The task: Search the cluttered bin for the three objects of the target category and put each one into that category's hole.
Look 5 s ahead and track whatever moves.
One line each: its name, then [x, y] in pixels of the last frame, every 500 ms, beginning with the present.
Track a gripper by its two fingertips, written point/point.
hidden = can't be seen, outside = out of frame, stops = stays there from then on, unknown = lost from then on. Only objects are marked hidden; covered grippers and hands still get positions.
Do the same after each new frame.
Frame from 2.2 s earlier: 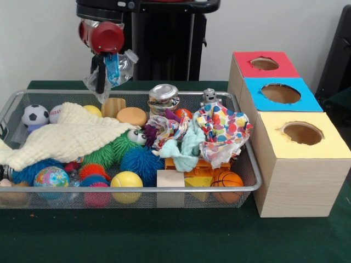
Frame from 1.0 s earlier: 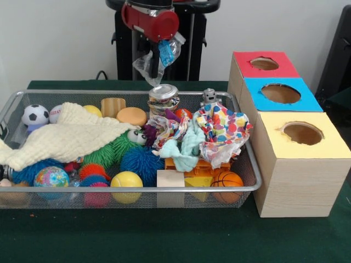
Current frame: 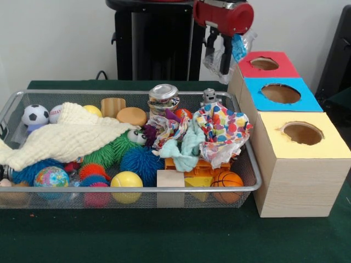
crushed plastic bottle with blue label: [230, 56] [250, 54] [261, 58] [260, 70] [260, 77] [264, 72] [272, 67] [281, 68] [279, 73] [279, 74] [280, 76]
gripper: [216, 72]/[206, 67] [241, 68]/[232, 64] [250, 71]/[243, 66] [244, 88]/[237, 84] [245, 93]/[239, 89] [249, 85]/[242, 81] [259, 78]/[252, 74] [265, 80]/[259, 76] [263, 85]/[257, 81] [263, 87]/[257, 83] [265, 89]/[259, 85]

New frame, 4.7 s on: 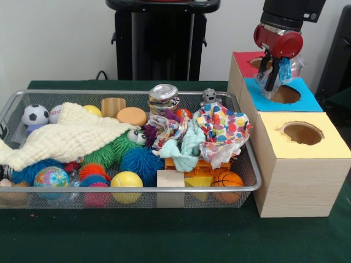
crushed plastic bottle with blue label: [279, 75] [281, 77] [282, 77] [282, 78] [283, 78] [283, 78] [283, 78] [285, 80] [289, 80] stops
gripper: [264, 88]/[258, 83] [265, 90]/[259, 85] [265, 90]/[259, 85] [266, 91]/[260, 87] [267, 91]/[261, 87] [268, 92]/[261, 87] [267, 92]/[261, 87] [269, 93]/[263, 88] [274, 94]/[268, 89] stops

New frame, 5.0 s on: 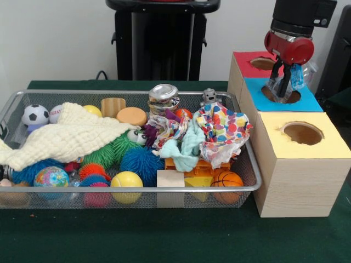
gripper: [276, 94]/[270, 89] [277, 95]/[268, 88] [278, 96]/[269, 89] [279, 92]/[270, 84] [266, 74]/[258, 65] [234, 73]/[228, 64] [184, 99]/[183, 92] [185, 120]/[181, 112] [212, 123]/[205, 116] [213, 121]/[206, 114] [196, 110]/[190, 102]

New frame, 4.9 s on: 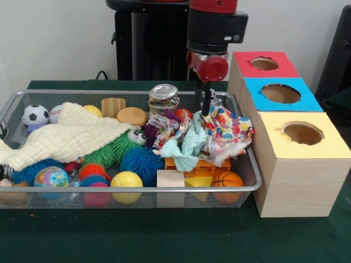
globe ball: [52, 183] [52, 183] [52, 183] [52, 183] [52, 183] [52, 183] [52, 183] [50, 183] [47, 183] [41, 182] [37, 183]
gripper: [201, 112]/[195, 105] [164, 105]/[159, 96] [132, 111]/[126, 102] [79, 109]/[72, 99] [29, 127]/[25, 117] [43, 155]/[37, 146] [68, 175]/[60, 167] [73, 184]/[63, 176] [71, 184]/[60, 177] [59, 180]/[48, 172] [52, 177]/[41, 170]

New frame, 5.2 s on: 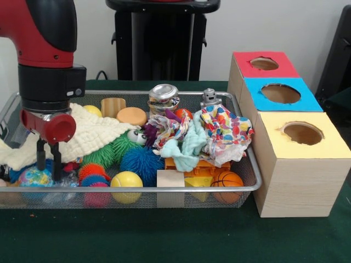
cream cloth: [65, 137] [65, 137] [65, 137] [65, 136] [66, 134] [66, 132] [66, 133] [66, 134] [64, 137] [59, 139] [57, 136]
globe ball: [36, 183] [35, 183] [35, 183] [38, 180] [47, 183] [48, 183] stops
crushed clear plastic bottle: [63, 188] [63, 188] [63, 188] [63, 188] [65, 188] [66, 188] [66, 188] [71, 188] [78, 187] stops
orange, blue and pink spiky toy: [95, 185] [95, 185] [95, 185] [95, 185] [95, 185] [95, 185] [95, 185] [100, 185] [107, 185] stops
yellow tennis ball: [127, 187] [127, 187] [127, 187] [127, 187] [127, 187] [127, 187] [127, 187] [129, 187] [132, 187] [134, 187] [137, 187]
gripper: [51, 178]/[39, 170] [51, 178]/[39, 170] [50, 178]/[38, 170] [56, 174]/[44, 166] [63, 168]/[51, 160] [60, 169]/[50, 162] [58, 175]/[49, 168] [70, 178]/[59, 172] [98, 175]/[84, 170] [128, 161]/[115, 156] [121, 153]/[108, 146]

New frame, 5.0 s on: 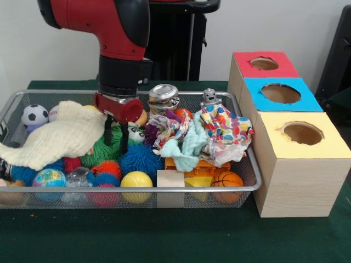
cream cloth: [57, 136] [56, 133] [50, 134] [46, 139] [47, 141] [50, 144] [54, 146] [54, 146] [52, 145] [50, 145] [49, 144]
gripper: [117, 151]/[105, 144] [102, 136]/[92, 128] [80, 135]/[72, 127] [69, 147]/[61, 139] [63, 163]/[55, 155] [72, 172]/[64, 164] [83, 177]/[74, 170] [83, 178]/[73, 172] [75, 179]/[66, 172] [72, 183]/[63, 176] [69, 184]/[60, 178]

